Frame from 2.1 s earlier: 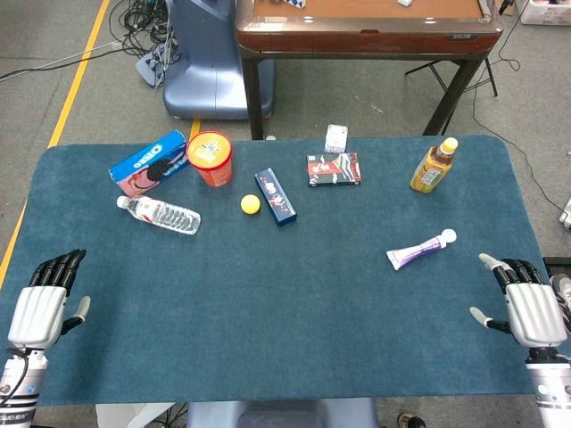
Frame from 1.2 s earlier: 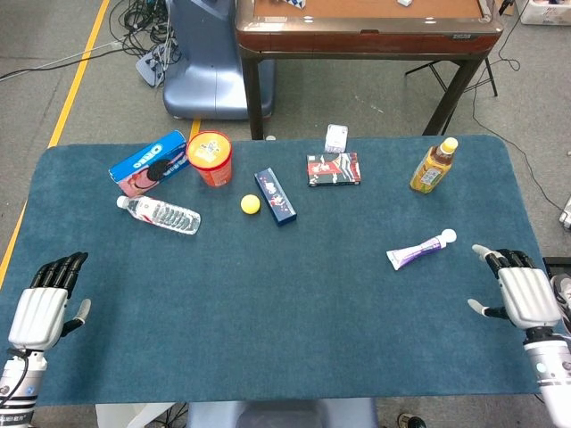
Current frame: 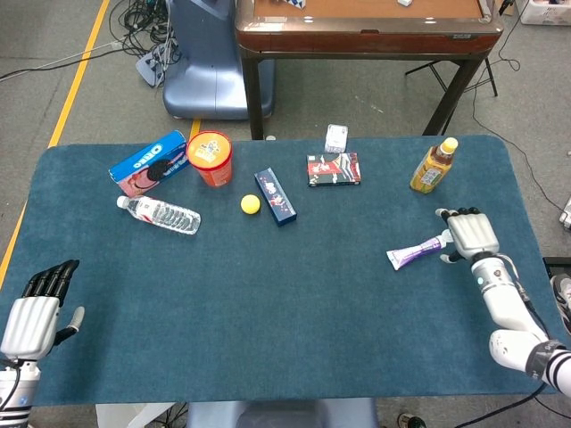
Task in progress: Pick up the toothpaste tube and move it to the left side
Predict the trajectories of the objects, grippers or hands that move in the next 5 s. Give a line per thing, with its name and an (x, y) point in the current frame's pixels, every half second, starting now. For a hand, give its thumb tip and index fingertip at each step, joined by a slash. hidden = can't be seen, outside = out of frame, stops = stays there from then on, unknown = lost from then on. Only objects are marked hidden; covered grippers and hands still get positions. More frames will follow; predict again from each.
purple and white toothpaste tube: (420, 250) (420, 250) (412, 244) (402, 239) (393, 238) (392, 238) (391, 238) (372, 246) (363, 259) stops
left robot hand: (80, 309)/(77, 262) (79, 311)/(75, 264) (76, 313)/(71, 265) (72, 314)/(67, 266) (71, 315)/(65, 267) (75, 315)/(70, 268) (73, 316)/(67, 269) (70, 318)/(64, 271) (75, 318)/(70, 270) (76, 318)/(70, 270) (71, 320)/(64, 272)
right robot hand: (442, 257)/(437, 211) (439, 254)/(430, 210) (420, 249)/(408, 206) (404, 248)/(388, 204) (399, 252)/(378, 202) (411, 257)/(401, 207) (389, 258)/(390, 211) (363, 269)/(362, 222) (370, 280)/(361, 230) (363, 278)/(354, 228) (348, 295)/(333, 245)

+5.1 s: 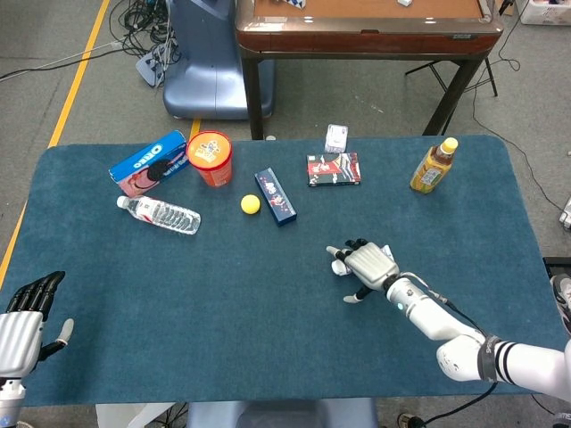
purple and white toothpaste tube: (362, 261) (363, 262) (363, 262) (362, 263) (361, 263) (360, 264) (350, 263) (322, 272) (291, 281) (277, 283) (274, 281)
left robot hand: (70, 321)/(63, 273) (71, 320)/(64, 272) (70, 320)/(63, 272) (68, 321)/(61, 273) (66, 322)/(58, 274) (65, 322)/(57, 274) (89, 311)/(89, 263) (140, 296)/(157, 252) (189, 301)/(219, 267) (213, 313)/(247, 284) (213, 314)/(247, 285)
right robot hand: (345, 299)/(328, 249) (359, 290)/(343, 246) (374, 276)/(359, 241) (369, 274)/(355, 244) (366, 273)/(353, 247) (362, 270)/(352, 249) (356, 271)/(346, 249) (331, 278)/(317, 257) (303, 286)/(285, 267) (289, 288)/(271, 269) (287, 285)/(268, 265)

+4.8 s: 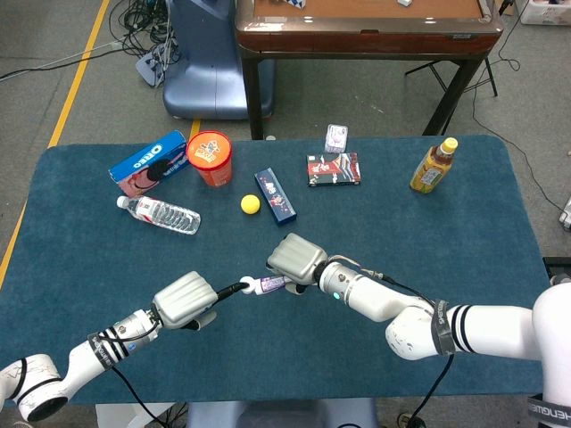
purple and white toothpaste tube: (275, 282) (272, 279) (271, 273) (271, 269) (274, 267) (277, 264) (280, 264) (276, 272) (255, 287) (223, 295) (205, 293)
left robot hand: (214, 314)/(248, 285) (212, 314)/(244, 284) (214, 310)/(244, 279) (211, 309)/(242, 276) (211, 306)/(239, 273) (209, 302)/(235, 271) (185, 285)/(203, 245) (157, 267)/(162, 225) (142, 247)/(153, 209) (148, 238)/(166, 205) (160, 242)/(178, 206)
right robot hand: (287, 286)/(269, 267) (285, 283)/(268, 262) (282, 276)/(266, 255) (281, 274)/(267, 253) (284, 271)/(270, 251) (281, 269)/(271, 250) (284, 269)/(279, 252) (279, 279)/(278, 262) (259, 293)/(258, 277) (228, 302)/(228, 286) (209, 300)/(209, 283)

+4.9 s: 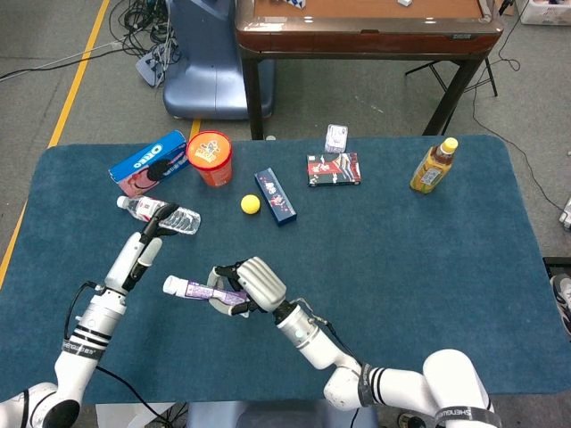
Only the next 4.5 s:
purple and white toothpaste tube: (207, 293) (197, 292) (194, 289) (198, 287) (200, 287) (208, 290) (228, 300) (229, 300) (224, 295) (224, 295)
left robot hand: (159, 241)/(177, 206) (166, 247)/(181, 206) (174, 251)/(186, 206) (179, 250)/(191, 205) (180, 247)/(194, 203) (179, 247)/(190, 204) (168, 248)/(173, 202) (163, 249)/(166, 202) (156, 251)/(152, 202) (133, 263)/(112, 206)
right robot hand: (211, 300)/(211, 284) (201, 299)/(201, 282) (194, 296)/(196, 279) (193, 292)/(197, 276) (191, 292)/(198, 277) (198, 296)/(203, 281) (222, 307)/(221, 291) (235, 305)/(225, 284) (271, 285)/(249, 248) (358, 253)/(355, 230)

